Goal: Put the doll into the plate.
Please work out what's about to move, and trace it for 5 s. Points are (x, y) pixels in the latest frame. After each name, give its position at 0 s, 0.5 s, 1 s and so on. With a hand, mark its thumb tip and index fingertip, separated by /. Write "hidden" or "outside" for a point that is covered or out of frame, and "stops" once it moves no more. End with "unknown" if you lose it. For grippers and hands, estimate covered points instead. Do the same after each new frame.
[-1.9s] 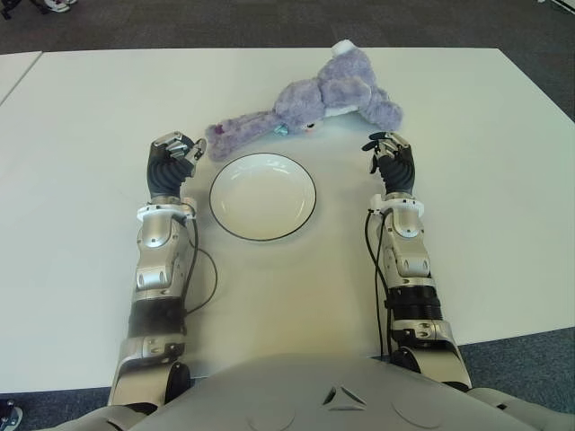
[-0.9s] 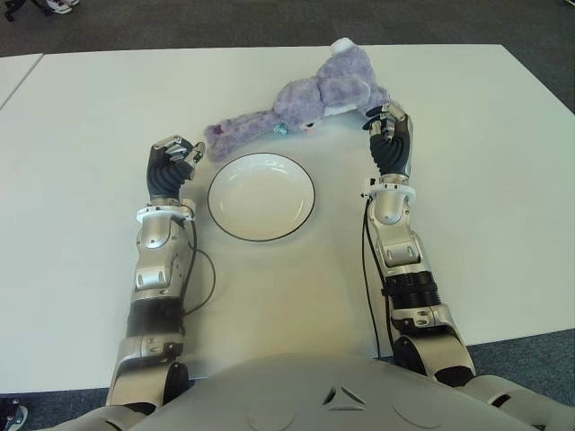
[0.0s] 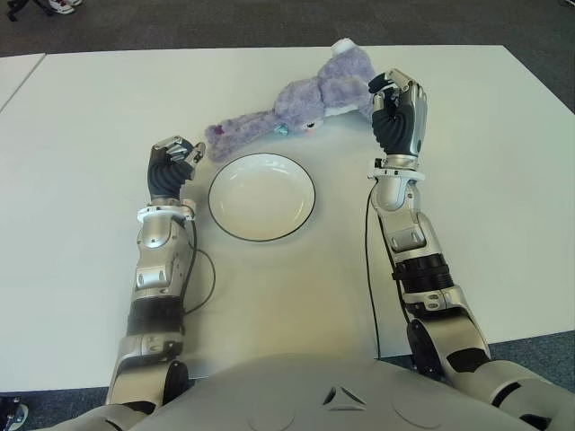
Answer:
right robot hand: (377, 97)/(370, 90) (369, 88)/(366, 77) (358, 85)/(363, 53) (349, 88)/(354, 45) (342, 92)/(342, 49) (336, 94)/(332, 55) (334, 95)/(328, 60) (330, 93)/(325, 59) (322, 91)/(318, 58) (310, 93)/(305, 62) (298, 102)/(294, 71)

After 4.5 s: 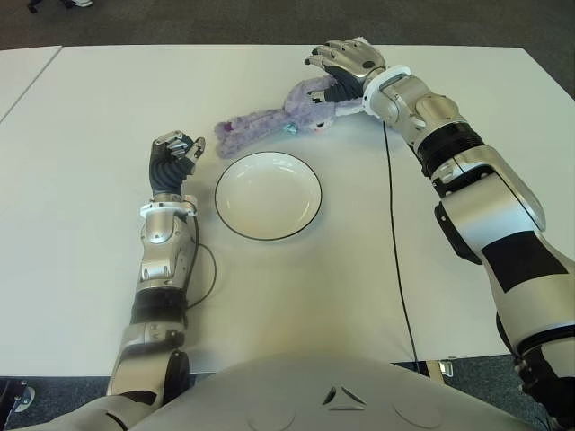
purple plush rabbit doll: (320, 102) (320, 102) (323, 102) (327, 102) (331, 104) (332, 104) (336, 105) (347, 103) (354, 101) stops
right robot hand: (310, 93)/(305, 62) (298, 102)/(294, 71) (293, 112)/(289, 82) (292, 123)/(289, 95) (295, 125)/(293, 98) (296, 125)/(294, 98) (302, 125)/(299, 99) (314, 120)/(311, 100) (321, 118)/(318, 100) (326, 116)/(323, 98) (330, 113)/(327, 94)

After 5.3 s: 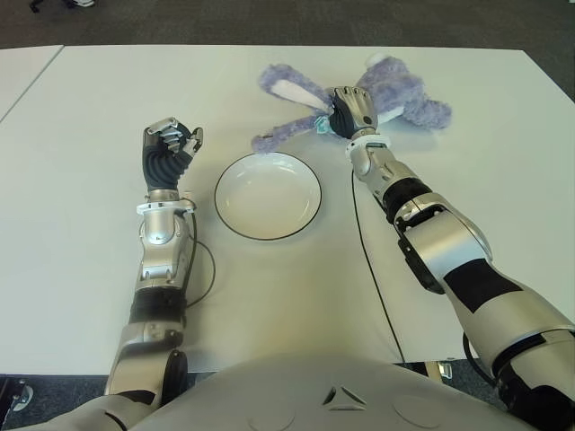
purple plush rabbit doll: (358, 100) (361, 91) (357, 64) (350, 40) (324, 73) (292, 112) (285, 123) stops
right robot hand: (331, 110)/(328, 92) (339, 99)/(340, 79) (342, 53)/(346, 39) (344, 7)/(351, 0) (344, 1)/(353, 0) (346, 0)/(354, 0) (339, 0)/(343, 1) (331, 0)/(330, 3) (330, 7)/(325, 14) (330, 37)/(321, 38) (326, 68)/(314, 56)

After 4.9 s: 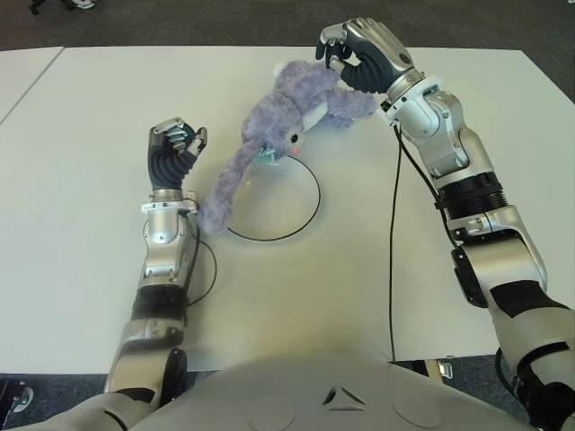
right robot hand: (330, 60)/(318, 56) (318, 88)/(304, 58) (310, 106)/(295, 71) (306, 114)/(292, 82) (305, 115)/(290, 86) (305, 112)/(289, 84) (304, 102)/(285, 73) (305, 93)/(284, 63) (307, 95)/(286, 64) (306, 102)/(286, 73) (305, 110)/(285, 81)

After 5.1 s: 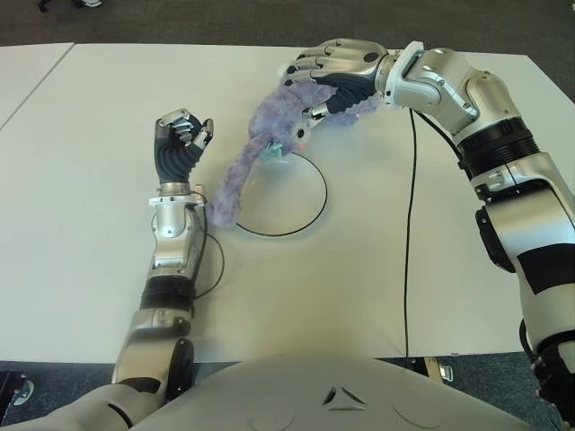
right robot hand: (305, 111)/(285, 83) (298, 124)/(285, 94) (295, 125)/(283, 95) (291, 126)/(282, 95) (288, 127)/(281, 95) (289, 127)/(283, 95) (291, 127)/(285, 96) (296, 125)/(288, 96) (303, 120)/(293, 95) (308, 111)/(299, 95) (313, 102)/(305, 95)

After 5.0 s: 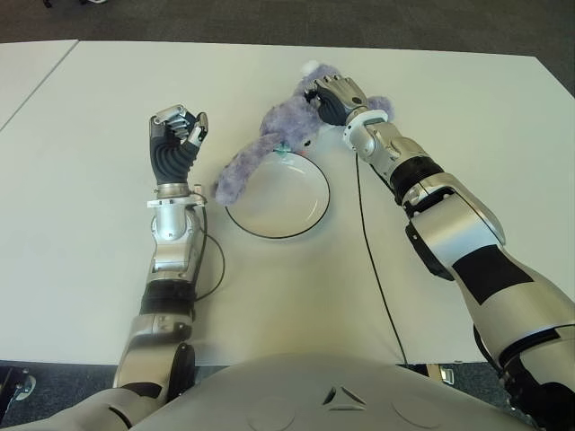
purple plush rabbit doll: (301, 119) (308, 119) (314, 118) stops
right robot hand: (313, 102)/(305, 95) (322, 97)/(314, 91) (331, 92)/(322, 87) (340, 87)/(331, 84) (338, 83)/(326, 52) (345, 81)/(335, 48) (351, 79)/(341, 43) (350, 86)/(339, 53) (347, 102)/(333, 75) (337, 123)/(322, 99) (326, 131)/(313, 107)

